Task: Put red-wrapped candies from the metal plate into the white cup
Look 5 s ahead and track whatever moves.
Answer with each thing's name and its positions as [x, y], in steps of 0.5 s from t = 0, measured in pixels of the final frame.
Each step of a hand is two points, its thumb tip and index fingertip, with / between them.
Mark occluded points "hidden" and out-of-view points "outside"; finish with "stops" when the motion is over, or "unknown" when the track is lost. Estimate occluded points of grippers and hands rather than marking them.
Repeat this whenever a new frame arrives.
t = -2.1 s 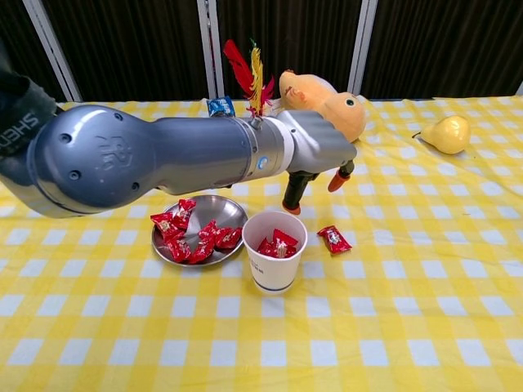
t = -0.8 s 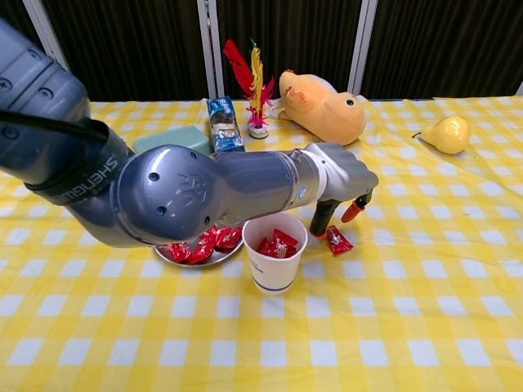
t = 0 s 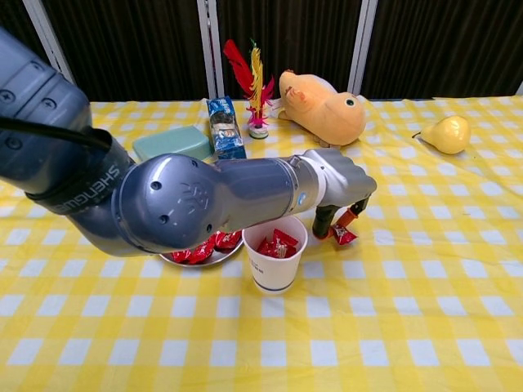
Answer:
red-wrapped candy: [342, 234] [339, 194] [334, 178] [314, 203] [293, 233] [289, 243] stops
red-wrapped candy: [201, 251] [201, 251] [201, 251] [201, 251] [201, 251] [201, 251] [201, 251] [201, 251] [201, 250] [198, 245] [192, 237]
robot hand: [330, 233]/[338, 226] [328, 194]/[334, 188] [319, 178]/[327, 171] [299, 205]/[307, 196] [278, 231]/[293, 215] [259, 219]/[295, 178] [192, 197]/[225, 148] [162, 240]/[191, 199] [187, 258]/[211, 220] [196, 255]/[213, 227] [197, 243]/[205, 227]

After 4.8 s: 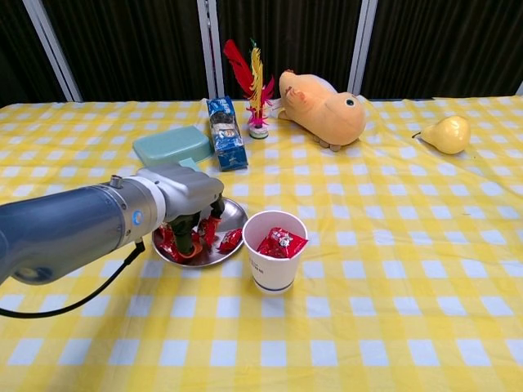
red-wrapped candy: [195, 241] [188, 229] [183, 216] [208, 183] [283, 199] [304, 220] [301, 217] [297, 211] [291, 225] [287, 227] [286, 226]
red-wrapped candy: [208, 232] [204, 237] [201, 242] stops
robot hand: [199, 248]/[209, 229] [191, 234]/[195, 224] [189, 219]/[192, 213] [214, 188]/[218, 182] [290, 202]/[293, 196] [310, 228]/[312, 222] [308, 223]/[309, 218] [304, 217]/[306, 210] [298, 234]/[306, 217] [284, 202]/[304, 164] [152, 189]/[188, 102]

